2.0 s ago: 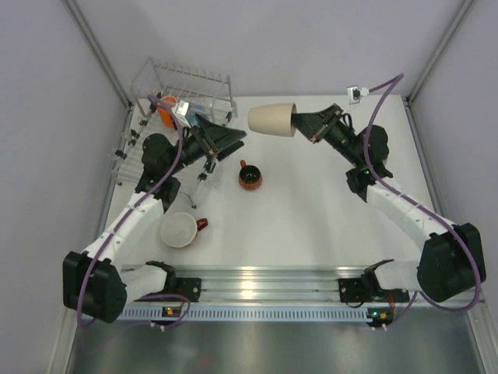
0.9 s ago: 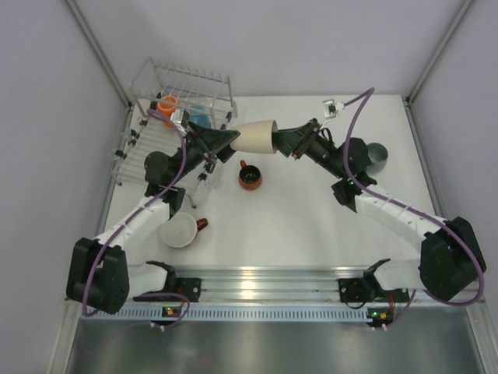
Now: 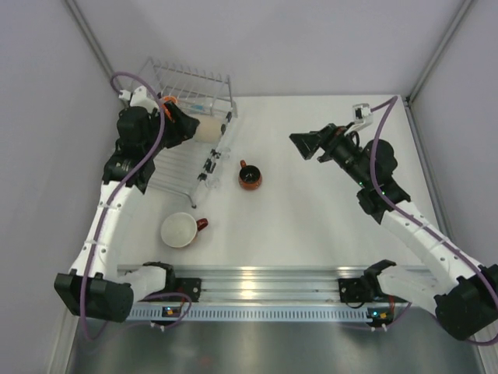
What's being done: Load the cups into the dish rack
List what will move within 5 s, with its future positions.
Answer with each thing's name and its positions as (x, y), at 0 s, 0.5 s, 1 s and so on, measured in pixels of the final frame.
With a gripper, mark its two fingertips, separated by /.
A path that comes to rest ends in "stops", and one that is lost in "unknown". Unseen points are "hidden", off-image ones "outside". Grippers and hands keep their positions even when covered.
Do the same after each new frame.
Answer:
beige tumbler cup: (203, 129) (167, 134) (153, 136) stops
robot's left gripper: (180, 128)/(196, 121) (146, 130)/(164, 123) (137, 132)/(154, 125) (138, 134)/(155, 128) (137, 135)/(153, 129) (137, 135)/(154, 129) (135, 130)/(155, 123) (136, 115)/(157, 106) (209, 138)/(228, 135) (219, 156)/(236, 153) (219, 158)/(236, 155)
robot's right gripper: (292, 134)/(310, 132) (308, 133)/(329, 131) (314, 132)/(337, 130) (315, 131)/(339, 129) (315, 131)/(339, 129) (316, 131)/(340, 129) (319, 133)/(343, 132) (328, 128)/(356, 129) (356, 128)/(383, 140) (364, 135)/(378, 140) (360, 152)/(370, 155)

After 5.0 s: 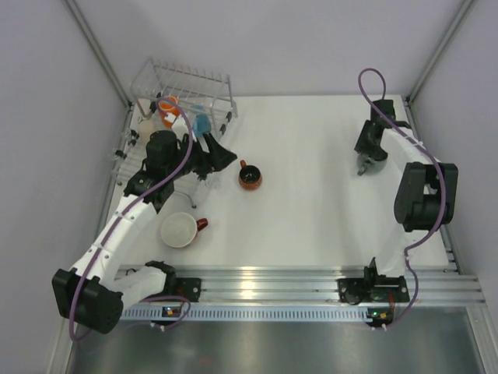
grey-green mug: (373, 158) (371, 160) (367, 157) (349, 141) (320, 121) (297, 124) (298, 122) (296, 122) (289, 123) stops
robot's left gripper: (219, 158)/(236, 156) (222, 159)/(237, 156) (229, 157)/(241, 154) (244, 151)/(250, 144) (259, 144)/(260, 137) (275, 146)/(274, 141) (276, 145)/(275, 140) (278, 145)/(277, 139) (282, 149)/(281, 144) (282, 144)/(280, 141) (281, 144)/(280, 142)
robot's right gripper: (359, 153)/(369, 156) (360, 154)/(362, 155) (356, 150)/(357, 151) (349, 132)/(350, 132) (311, 120)/(312, 119) (289, 124)/(290, 123) (290, 122)/(290, 122) (288, 121)/(289, 121) (280, 126)/(281, 126) (280, 124)/(281, 123) (284, 126)/(291, 121)

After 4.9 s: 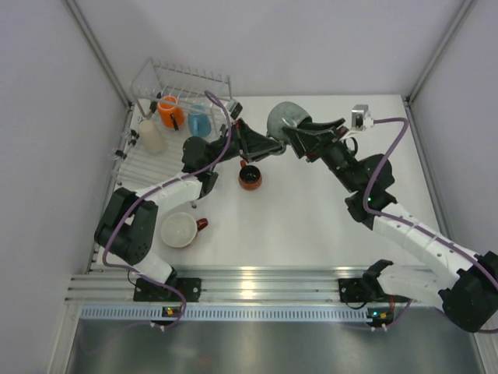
grey-green mug: (288, 123) (279, 121) (233, 138) (206, 139) (178, 139) (180, 142) stops
robot's left gripper: (281, 144)/(280, 142) (273, 141)/(274, 141) (228, 153)/(232, 153) (176, 156)/(181, 155) (176, 154)/(180, 153) (180, 157)/(184, 156) (181, 155)/(185, 154) (174, 154)/(186, 150) (169, 142)/(183, 137) (188, 137)/(202, 134) (193, 145)/(206, 142)
robot's right gripper: (283, 126)/(290, 121) (288, 131)/(297, 126) (305, 127)/(315, 121) (315, 130)/(326, 124) (321, 131)/(334, 125) (322, 132)/(336, 126) (323, 131)/(338, 126) (324, 131)/(338, 126) (311, 132)/(325, 129) (290, 137)/(302, 137) (267, 157)/(275, 157)

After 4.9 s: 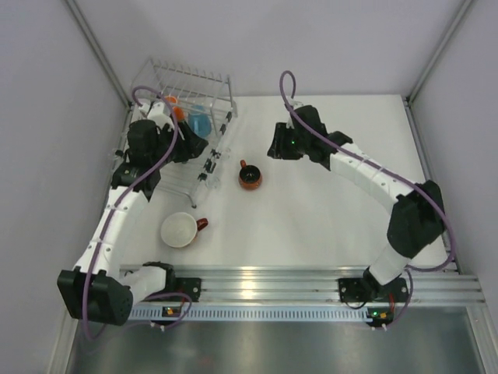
small rust-orange cup with black interior: (250, 176) (250, 176) (250, 176) (252, 177) (258, 175) (262, 167) (259, 163) (255, 167) (253, 172) (252, 179) (254, 178)
robot's left gripper: (193, 145)/(206, 142) (187, 151)/(202, 148) (186, 154)/(200, 150) (187, 154)/(202, 150) (197, 157)/(209, 152) (219, 152)/(226, 143) (234, 161)/(239, 147) (239, 173)/(243, 158) (243, 184)/(245, 173) (244, 189)/(244, 185) (244, 191)/(244, 188)
robot's right gripper: (269, 154)/(277, 154) (258, 168)/(266, 167) (257, 178)/(264, 176) (261, 180)/(262, 179) (267, 176)/(269, 175) (274, 155)/(275, 154) (269, 154)/(270, 153) (266, 156)/(267, 155) (260, 162)/(261, 161) (259, 171)/(259, 170) (254, 177)/(260, 171)

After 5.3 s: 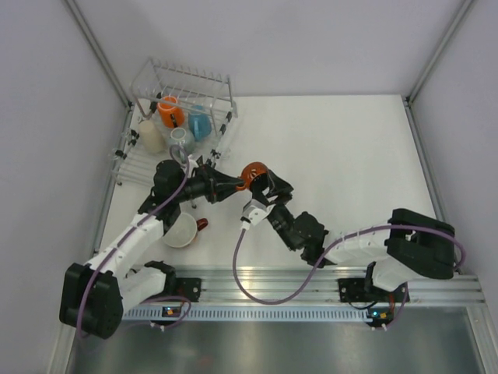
small rust-orange cup with black interior: (254, 176) (238, 165) (211, 157) (180, 154) hidden (138, 160) (137, 161) (137, 162) (139, 163) (139, 163) hidden
robot's left gripper: (244, 184)/(244, 181) (237, 169)/(237, 167) (208, 164)/(210, 162) (168, 161)/(171, 159) (147, 165)/(150, 162) (144, 166)/(146, 164) (144, 165)/(146, 162) (143, 167)/(145, 164) (141, 167)/(146, 162) (138, 155)/(145, 149) (148, 145)/(157, 139)
robot's right gripper: (253, 183)/(266, 170) (272, 191)/(294, 173) (287, 199)/(309, 187) (294, 200)/(316, 189) (300, 200)/(323, 189) (302, 200)/(325, 189) (303, 200)/(326, 188) (303, 200)/(326, 188) (303, 200)/(326, 188) (301, 201)/(325, 189) (278, 199)/(300, 188)

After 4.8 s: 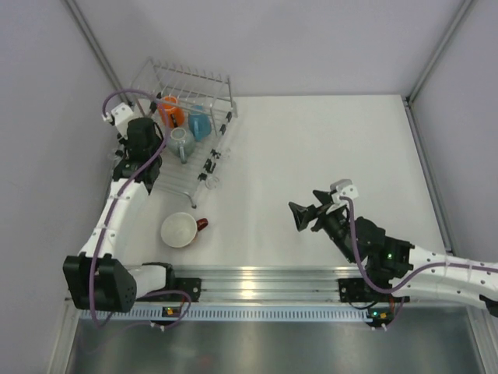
wide red mug with white interior: (181, 230) (181, 230) (181, 230) (181, 230) (181, 230) (181, 230) (183, 227) (202, 225) (234, 217) (247, 212) hidden
robot's left gripper: (143, 145)/(151, 138) (167, 176)/(175, 172) (176, 197)/(184, 192) (187, 209)/(195, 205) (186, 216)/(194, 211) (187, 219)/(194, 215) (190, 221)/(193, 219) (216, 216)/(218, 215) (252, 210)/(254, 209) (257, 199)/(270, 197) (192, 166)/(204, 157)
robot's right gripper: (290, 202)/(312, 191) (254, 199)/(274, 188) (249, 205)/(269, 194) (253, 201)/(272, 191) (264, 201)/(283, 191) (270, 201)/(290, 191) (274, 201)/(294, 191) (273, 203)/(293, 194) (297, 202)/(317, 197) (305, 202)/(321, 196) (250, 213)/(260, 197)

